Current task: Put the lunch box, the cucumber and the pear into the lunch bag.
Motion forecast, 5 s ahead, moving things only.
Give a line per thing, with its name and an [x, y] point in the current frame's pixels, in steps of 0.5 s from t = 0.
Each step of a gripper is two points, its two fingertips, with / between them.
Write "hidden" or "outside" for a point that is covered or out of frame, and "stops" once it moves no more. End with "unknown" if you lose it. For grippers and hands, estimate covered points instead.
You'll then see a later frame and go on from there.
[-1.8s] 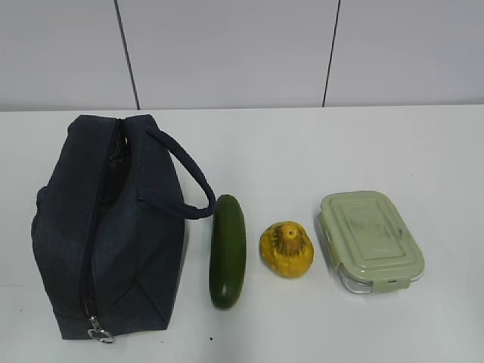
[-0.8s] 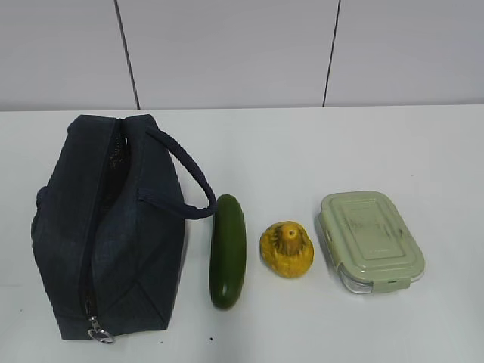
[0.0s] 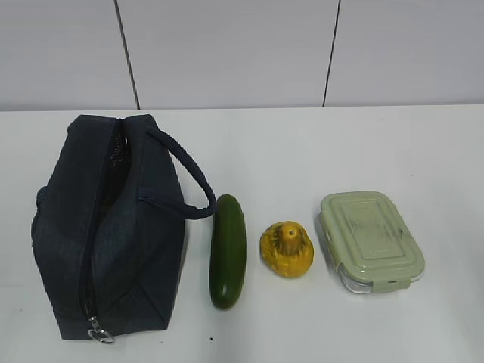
robot's right gripper: outside [482, 154]/outside [376, 140]/[405, 149] [398, 137]/[416, 155] [406, 178]/[426, 191] [403, 187]/[424, 201] [397, 191]/[416, 204] [391, 213]/[412, 228] [393, 233]/[414, 248] [386, 223]/[405, 239] [384, 221]/[403, 236]

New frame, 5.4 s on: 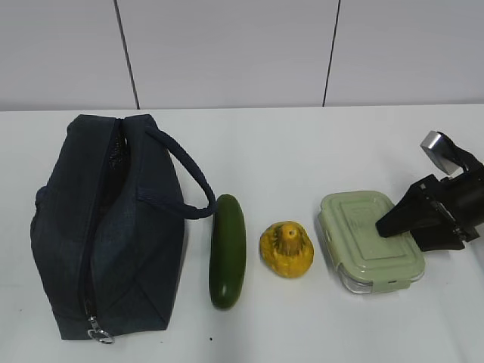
green-lidded lunch box: [371, 241] [369, 241] [368, 240] [367, 240] [366, 239] [366, 238] [365, 237] [365, 237] [368, 223] [369, 186] [354, 140]
robot's left gripper: outside outside outside outside outside outside [10, 223]/[31, 215] [45, 236]/[49, 234] stops
robot's right gripper: [382, 230]/[400, 246] [383, 230]/[397, 243] [383, 230]/[395, 241] [383, 229]/[395, 241] [382, 227]/[394, 239] [381, 226]/[393, 238] [381, 225]/[393, 237] [381, 225]/[393, 237] [384, 217]/[397, 229] [386, 189]/[399, 203] [377, 132]/[389, 147]

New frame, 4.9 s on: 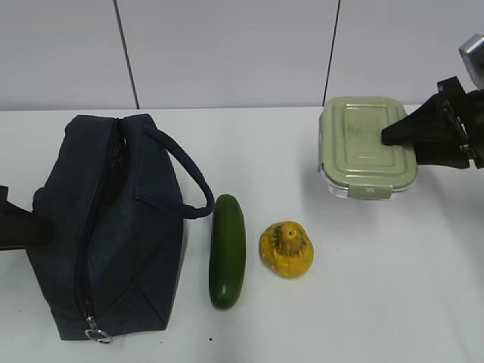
green-lidded lunch box: [367, 147] [266, 95] [138, 71] [78, 114] [110, 167] [149, 196] [148, 206] [135, 214] [129, 219] [129, 226] [126, 228]
navy zippered lunch bag: [108, 228] [108, 228] [108, 228] [110, 229] [113, 229] [121, 223] [123, 222] [123, 222] [123, 222] [120, 222] [117, 222]
robot's left gripper: [48, 234]/[48, 234] [48, 234]/[48, 234] [49, 233]/[49, 233] [49, 233]/[49, 233] [48, 231]/[48, 231] [51, 224]/[51, 224] [55, 221]/[55, 221] [58, 217]/[58, 217] stops
robot's right gripper: [382, 139]/[394, 155] [291, 85]/[302, 103] [162, 45]/[179, 68] [96, 98]/[117, 117] [128, 149]/[151, 160] [168, 188]/[192, 192] [167, 183]/[191, 186] [140, 199]/[166, 199] [138, 214]/[167, 212] [142, 183]/[175, 175] [179, 107]/[209, 95]

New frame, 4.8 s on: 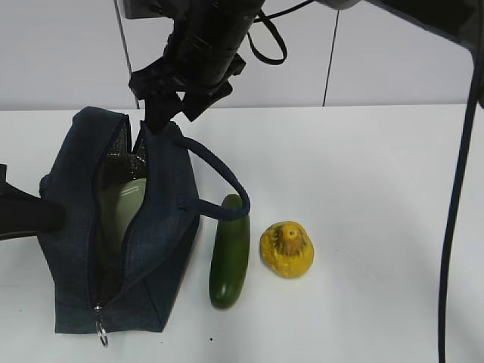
yellow pear: [287, 249] [287, 249] [287, 249] [287, 249] [287, 249] [287, 249] [291, 252] [297, 257] [237, 211] [169, 158] [123, 135]
robot's right gripper: [153, 129]/[184, 119] [214, 59]/[242, 46] [296, 126]/[324, 108] [295, 216]/[323, 194] [272, 236]/[300, 214] [269, 249]/[296, 227] [280, 248]/[296, 234] [285, 248]/[299, 236] [293, 196]/[308, 184] [184, 102]/[203, 97] [130, 131]/[148, 128]

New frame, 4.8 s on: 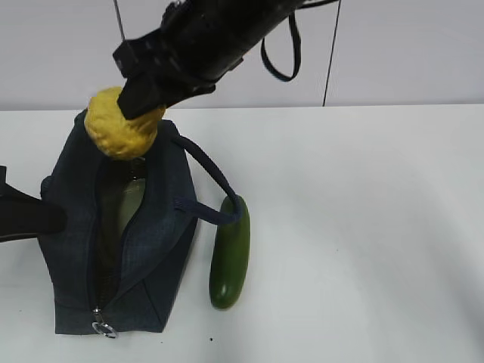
yellow pear: [123, 123] [124, 162] [124, 196] stops
green cucumber: [230, 252] [230, 252] [230, 252] [230, 252] [230, 252] [230, 252] [230, 252] [230, 252] [243, 248] [260, 243] [270, 231]
robot's right gripper: [128, 109]/[147, 106] [123, 142]/[150, 137] [121, 97]/[150, 91] [208, 110]/[229, 99] [230, 91]/[247, 84] [266, 192]/[286, 182] [233, 234]/[272, 219] [216, 246]/[256, 237] [215, 250]/[253, 239] [256, 258]/[289, 240] [261, 255]/[285, 241]

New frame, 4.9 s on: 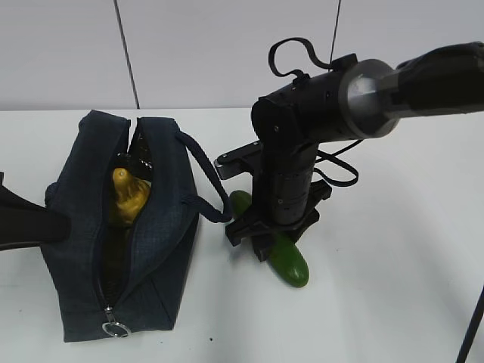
green cucumber: [269, 238] [273, 194] [277, 150] [264, 121] [185, 149] [122, 176] [130, 196] [137, 217] [142, 229] [144, 228] [146, 227]
robot's right gripper: [261, 255]/[286, 241] [272, 257]/[294, 242] [282, 203]/[305, 187] [247, 123]/[277, 114] [110, 107]/[144, 115] [106, 186]/[136, 192] [103, 190]/[139, 194] [103, 147]/[140, 145] [163, 157]/[197, 148] [169, 179]/[198, 171] [181, 173]/[185, 172]

